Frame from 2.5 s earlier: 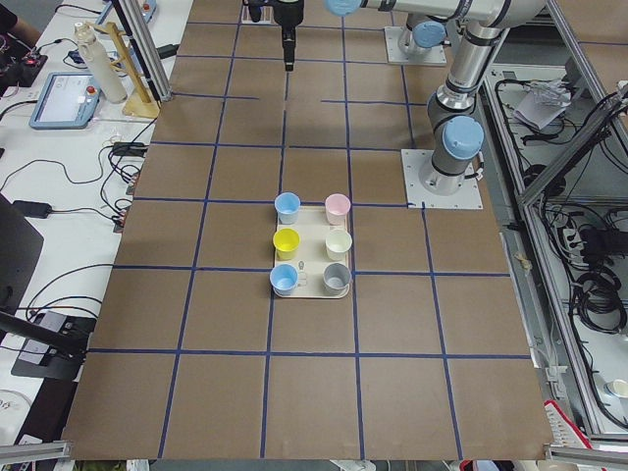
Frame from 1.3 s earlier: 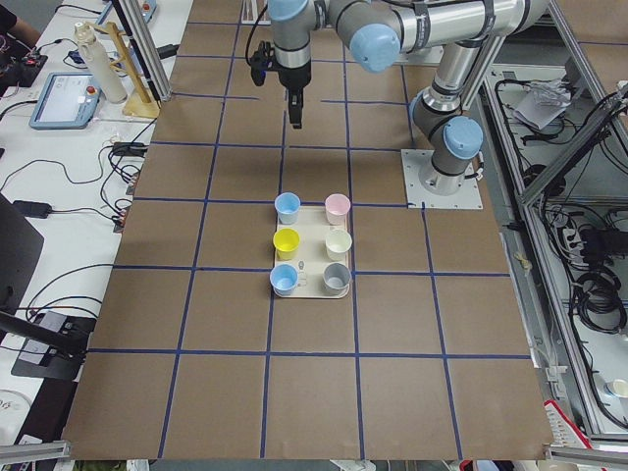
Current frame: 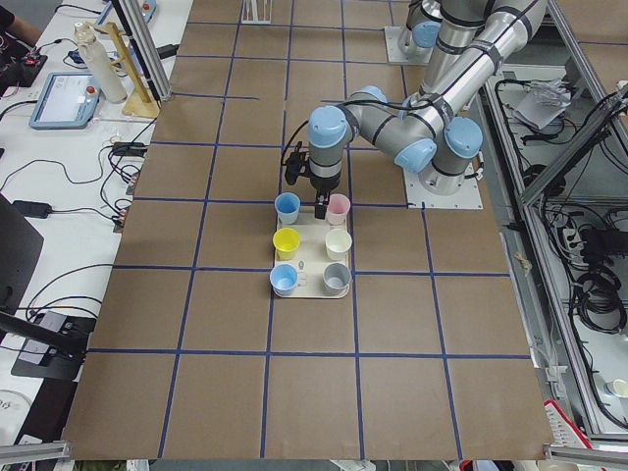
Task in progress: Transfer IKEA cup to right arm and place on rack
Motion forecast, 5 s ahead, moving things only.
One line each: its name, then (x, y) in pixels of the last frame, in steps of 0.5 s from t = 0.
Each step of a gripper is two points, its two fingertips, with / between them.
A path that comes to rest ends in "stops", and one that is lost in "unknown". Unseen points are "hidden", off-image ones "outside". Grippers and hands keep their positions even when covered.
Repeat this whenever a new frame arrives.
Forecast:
light blue cup: (287, 208) (287, 208) (287, 208) (287, 208) (287, 208) (287, 208) (288, 207) (291, 177) (294, 131) (295, 46) hidden
robot's left gripper: (321, 218)/(326, 192) (300, 216)/(302, 191) (286, 223)/(289, 198) (282, 222)/(286, 198) (283, 224)/(287, 201) (285, 224)/(288, 206) (287, 216)/(287, 215) (283, 206)/(283, 205) (293, 142)/(293, 141) (297, 56)/(297, 55) (305, 11)/(305, 10)

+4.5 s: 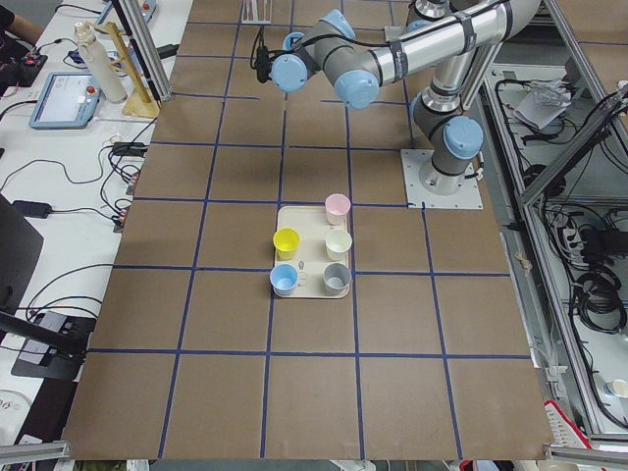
robot's left gripper: (297, 61)/(297, 60) (305, 13)/(305, 12) outside outside outside outside outside outside outside (312, 14)/outside (307, 65)/(303, 41)

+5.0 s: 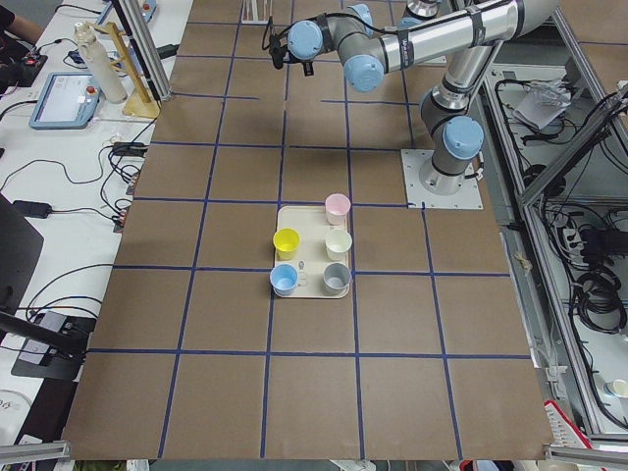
robot's left gripper: (306, 68)/(302, 44) (297, 93)/(297, 70) (294, 72)/(297, 54) (291, 67)/(294, 47) (294, 70)/(296, 50) stops

